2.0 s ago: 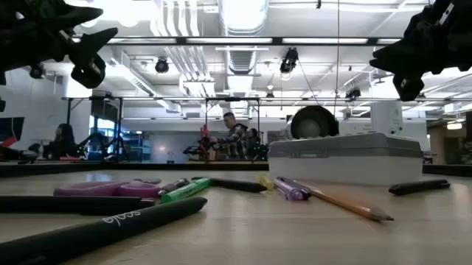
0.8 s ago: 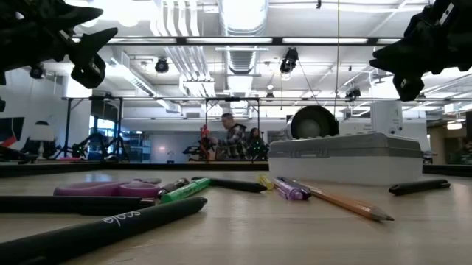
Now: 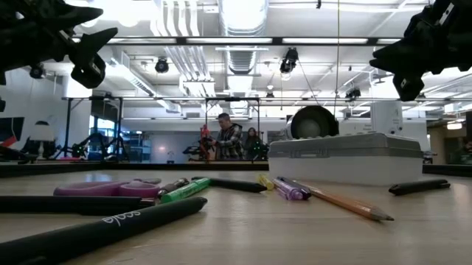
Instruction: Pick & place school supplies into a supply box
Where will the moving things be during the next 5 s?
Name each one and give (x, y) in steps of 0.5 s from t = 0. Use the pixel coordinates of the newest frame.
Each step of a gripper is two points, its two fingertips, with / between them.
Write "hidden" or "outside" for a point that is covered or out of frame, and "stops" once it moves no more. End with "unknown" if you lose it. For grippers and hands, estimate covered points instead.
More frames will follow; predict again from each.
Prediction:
robot's left gripper: (116, 35)/(106, 21) (116, 35)/(106, 21) (118, 26)/(109, 11) (119, 17)/(113, 3) (127, 26)/(124, 12) (206, 79)/(213, 70) (259, 131)/(268, 127) (261, 154)/(269, 153) (279, 146)/(287, 143) (270, 153)/(278, 148) (263, 171)/(272, 165)
robot's right gripper: (372, 57)/(370, 63) (372, 57)/(370, 62) (370, 34)/(368, 42) (365, 25)/(364, 32) (361, 29)/(359, 41) (392, 89)/(402, 102) (388, 114)/(400, 127) (365, 128)/(379, 143) (364, 130)/(377, 147) (353, 140)/(368, 153) (348, 135)/(363, 148)

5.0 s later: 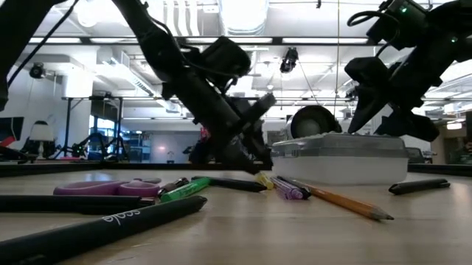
translucent supply box with grey lid: (339, 159) (337, 159) (337, 149) (340, 160) (338, 160) (336, 160) (336, 159) (337, 157) (305, 125) (247, 153) (247, 153)
black pen: (230, 185) (230, 185) (230, 185) (230, 185) (230, 185) (230, 185) (230, 185) (230, 185) (230, 185) (212, 185) (212, 185)
yellow highlighter: (265, 182) (265, 182) (265, 182) (265, 182) (265, 182) (265, 182) (265, 182) (265, 182) (265, 182) (219, 177) (219, 177)
robot's left gripper: (263, 171)/(272, 165) (277, 173)/(287, 169) (274, 146)/(284, 140) (264, 144)/(273, 138) (259, 147)/(266, 134) (280, 163)/(288, 150) (278, 167)/(286, 154) (287, 147)/(293, 134) (299, 75)/(300, 60) (298, 71)/(301, 57) (206, 106)/(213, 101)
robot's right gripper: (348, 135)/(363, 148) (344, 140)/(359, 152) (350, 143)/(366, 155) (354, 150)/(370, 160) (344, 118)/(357, 127) (341, 142)/(354, 149) (341, 139)/(354, 147) (346, 155)/(360, 161) (344, 138)/(357, 145) (344, 139)/(357, 146) (312, 125)/(323, 135)

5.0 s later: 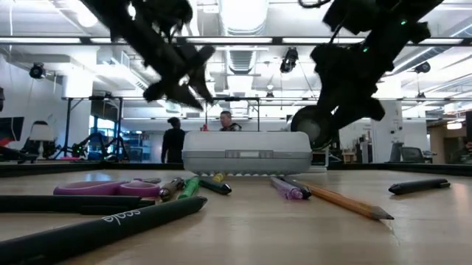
translucent supply box with grey lid: (247, 153) (243, 154) (199, 139) (210, 127) (270, 158) (270, 158) (280, 158) (287, 158) (294, 158) (296, 158) (299, 156)
purple scissors: (109, 188) (109, 188) (84, 197) (77, 197) (91, 190) stops
green highlighter: (190, 188) (190, 188) (191, 188) (223, 193) (234, 197) stops
brown pen: (171, 188) (171, 188) (167, 190) (151, 180) (146, 194) stops
black pen: (212, 185) (213, 185) (214, 185) (240, 187) (302, 191) (302, 191) (303, 191) (305, 191) stops
yellow highlighter: (219, 177) (218, 178) (229, 180) (294, 180) (342, 189) (339, 189) (339, 189) (343, 189) (347, 190) stops
translucent purple pen: (288, 189) (288, 189) (288, 189) (299, 190) (360, 190) (360, 190) (360, 190) (362, 190) stops
slim dark pen: (295, 187) (295, 187) (295, 187) (308, 188) (380, 188) (380, 188) (380, 188) (382, 188) stops
orange wooden pencil: (342, 202) (342, 202) (342, 202) (346, 202) (378, 200) stops
black pen with white logo: (102, 231) (102, 231) (104, 231) (106, 232) (117, 233) stops
black pen: (72, 205) (72, 205) (38, 224) (29, 229) stops
robot's left gripper: (206, 106)/(213, 101) (210, 142)/(216, 139) (207, 172)/(212, 168) (215, 147)/(220, 140) (205, 137)/(209, 132) (197, 159)/(202, 150) (214, 185)/(219, 177) (229, 174)/(234, 166) (222, 165)/(227, 157) (230, 181)/(236, 177) (235, 170)/(241, 165)
robot's right gripper: (312, 125)/(323, 135) (299, 146)/(313, 154) (254, 128)/(268, 134) (230, 105)/(244, 111) (253, 114)/(265, 116) (267, 123)/(281, 132) (270, 136)/(284, 145) (281, 147)/(295, 153) stops

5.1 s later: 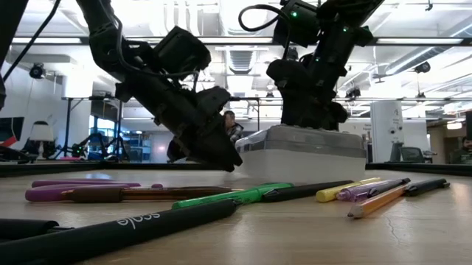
translucent supply box with grey lid: (300, 155) (300, 147) (298, 150) (302, 151) (313, 150) (313, 148) (310, 146) (304, 158) (295, 158) (287, 158) (287, 159)
translucent purple pen: (365, 191) (365, 191) (365, 191) (365, 191) (365, 191) (365, 191) (365, 191) (378, 191) stops
slim dark pen: (385, 188) (385, 188) (385, 188) (385, 188) (385, 188) (385, 188) (385, 188) (403, 189) stops
orange wooden pencil: (380, 201) (380, 201) (380, 201) (380, 201) (380, 201) (380, 201) (380, 201) (395, 202) stops
black pen with clip: (426, 187) (426, 187) (426, 187) (426, 187) (426, 187) (426, 187) (426, 187) (454, 189) stops
robot's left gripper: (236, 166)/(242, 161) (237, 147)/(242, 141) (228, 140)/(233, 133) (222, 155)/(228, 148) (251, 165)/(258, 159) (252, 149)/(260, 141) (251, 139)/(259, 131) (254, 107)/(261, 97) (219, 145)/(226, 131) (219, 149)/(226, 133) (222, 173)/(230, 158)
robot's right gripper: (286, 148)/(298, 154) (288, 152)/(300, 157) (286, 154)/(298, 158) (285, 154)/(297, 158) (291, 156)/(302, 160) (293, 157)/(305, 160) (294, 157)/(305, 159) (295, 159)/(306, 161) (284, 155)/(297, 160) (277, 152)/(289, 157) (274, 144)/(286, 150)

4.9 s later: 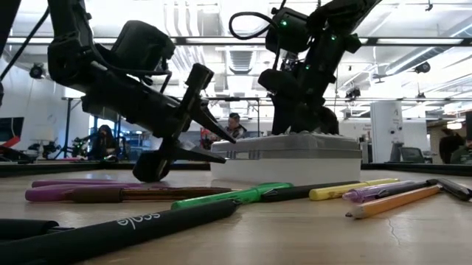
translucent supply box with grey lid: (286, 159) (291, 158) (291, 158) (291, 159) (291, 159) (286, 159) (284, 159) (282, 159) (283, 156) (282, 151) (281, 145)
robot's left gripper: (225, 168)/(233, 153) (221, 181)/(230, 167) (227, 177)/(236, 165) (229, 171)/(238, 158) (218, 143)/(226, 131) (211, 165)/(220, 153) (199, 185)/(201, 184) (219, 180)/(220, 179) (223, 162)/(224, 161) (231, 157)/(231, 156) (242, 131)/(243, 129)
robot's right gripper: (272, 142)/(285, 148) (275, 135)/(287, 142) (288, 136)/(299, 142) (294, 129)/(304, 135) (301, 152)/(311, 157) (297, 156)/(307, 162) (296, 156)/(306, 162) (292, 155)/(303, 161) (294, 156)/(304, 162) (295, 159)/(306, 164) (290, 157)/(302, 162)

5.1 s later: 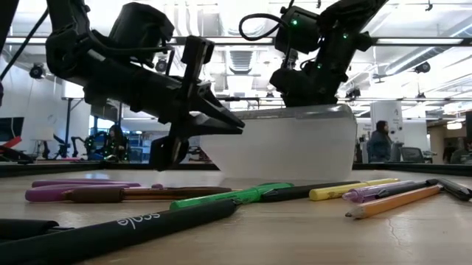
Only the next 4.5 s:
translucent supply box with grey lid: (281, 144) (282, 136) (282, 135) (274, 131) (235, 125) (232, 124) (220, 129) (203, 168) (203, 168) (208, 168)
robot's left gripper: (244, 126)/(245, 124) (249, 104)/(250, 103) (248, 101)/(249, 99) (252, 95)/(253, 93) (251, 113)/(251, 111) (235, 90)/(235, 89) (232, 70)/(232, 69) (222, 86)/(222, 85) (189, 131)/(190, 130) (194, 82)/(195, 81)
robot's right gripper: (291, 158)/(303, 162) (293, 159)/(305, 163) (292, 154)/(304, 158) (290, 150)/(301, 154) (290, 150)/(301, 155) (294, 123)/(304, 128) (302, 117)/(311, 122) (313, 92)/(323, 98) (275, 108)/(285, 121) (262, 173)/(272, 173)

